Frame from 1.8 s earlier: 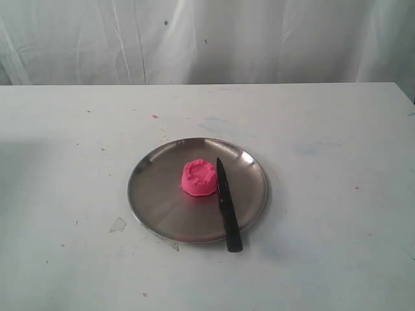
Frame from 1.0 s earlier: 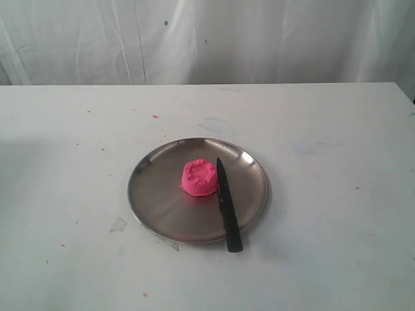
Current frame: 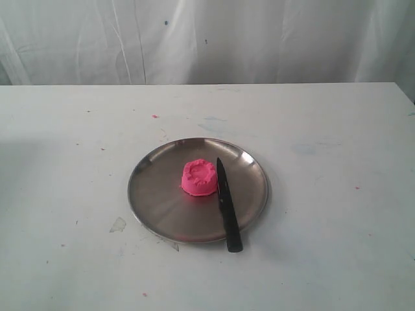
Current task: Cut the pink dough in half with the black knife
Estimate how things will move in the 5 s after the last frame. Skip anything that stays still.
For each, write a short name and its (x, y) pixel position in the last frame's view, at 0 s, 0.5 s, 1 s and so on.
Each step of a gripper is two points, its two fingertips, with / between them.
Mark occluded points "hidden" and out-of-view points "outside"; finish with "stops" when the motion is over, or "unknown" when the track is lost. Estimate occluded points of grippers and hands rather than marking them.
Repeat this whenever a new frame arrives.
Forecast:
black knife: (228, 206) (228, 206) (228, 206) (228, 206) (228, 206) (228, 206) (228, 206) (228, 206) (228, 206) (227, 203) (222, 186)
pink dough: (199, 178) (199, 178) (199, 178) (199, 178) (199, 178) (199, 178) (199, 178) (199, 178) (199, 178) (197, 178) (188, 180)
robot's right gripper: outside (303, 192)/(324, 181) (255, 179)/(278, 181) (239, 177)/(260, 179) (238, 179)/(260, 182) (236, 178)/(256, 186) (212, 194)/(235, 202) (217, 194)/(242, 197) (207, 218)/(233, 220) (210, 216)/(234, 220) (218, 220)/(230, 222)

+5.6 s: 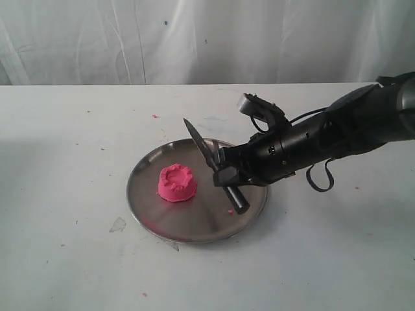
black knife: (216, 167) (235, 147) (254, 161) (281, 181) (251, 170) (222, 158) (203, 156) (203, 168) (204, 178) (203, 184) (196, 208)
robot's right gripper: (214, 182)/(221, 183) (236, 163)/(244, 162) (256, 180)/(265, 179) (284, 206)/(293, 204) (260, 183)/(269, 181) (236, 187)/(245, 182) (194, 213)/(205, 206) (206, 187)/(217, 183) (209, 204)/(220, 201) (207, 212)/(218, 208) (208, 249)/(217, 240)

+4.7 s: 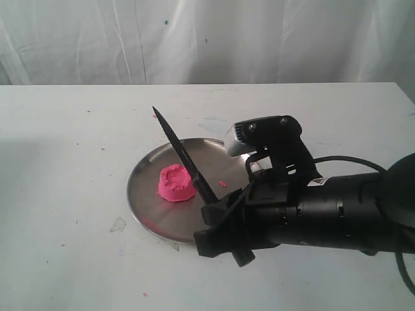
black knife: (202, 187) (192, 222) (212, 199) (218, 172) (209, 171) (208, 177) (207, 176) (205, 174) (204, 173) stops
robot's left gripper: outside outside outside outside outside outside outside outside outside outside (67, 85)/(68, 83)
robot's right gripper: (207, 215)/(217, 211) (215, 257)/(223, 246) (229, 214)/(236, 204) (228, 197)/(234, 189) (218, 185)/(225, 178) (217, 194)/(224, 188) (216, 193)/(223, 187) (215, 191)/(222, 185) (212, 189)/(220, 183) (209, 190)/(217, 184) (209, 190)/(217, 184)

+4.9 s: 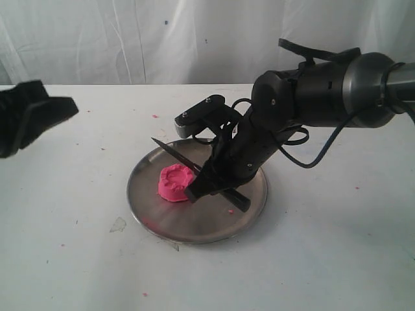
black knife: (202, 173) (200, 171) (200, 179) (200, 182) (200, 185) (199, 186) (198, 186) (198, 187) (198, 187) (198, 190) (197, 190)
robot's left gripper: (71, 110)/(73, 108) (85, 106)/(86, 104) (123, 124)/(125, 123) (148, 127)/(149, 126) (154, 129)/(155, 128) (158, 136)/(160, 135) (169, 130)/(171, 129) (172, 152)/(173, 151) (173, 157)/(174, 155) stops
robot's right gripper: (209, 190)/(217, 184) (207, 188)/(215, 182) (207, 195)/(215, 189) (207, 196)/(215, 190) (207, 203)/(214, 197) (206, 202)/(214, 196) (205, 202)/(213, 196) (205, 202)/(213, 197) (205, 202)/(213, 197) (206, 209)/(213, 203) (203, 205)/(211, 199)

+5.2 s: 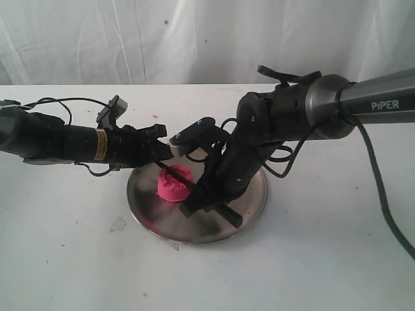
robot's left gripper: (175, 153)/(177, 152) (178, 117)/(179, 116) (168, 141)/(169, 140) (167, 143)/(168, 142) (154, 145)/(155, 144) (153, 139)/(154, 138) (150, 146)/(151, 145) (161, 155)/(163, 154) (164, 161)/(166, 160) stops

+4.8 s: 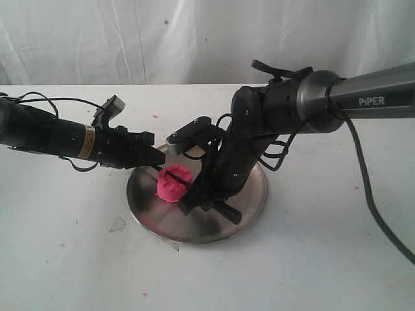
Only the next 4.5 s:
robot's left gripper: (166, 162)/(168, 161) (167, 164)/(168, 163) (166, 165)/(167, 164) (166, 165)/(167, 164) (166, 163)/(167, 163) (154, 140)/(155, 139) (153, 150)/(155, 149) (154, 152)/(155, 151) (160, 160)/(162, 159) (155, 159)/(157, 158)

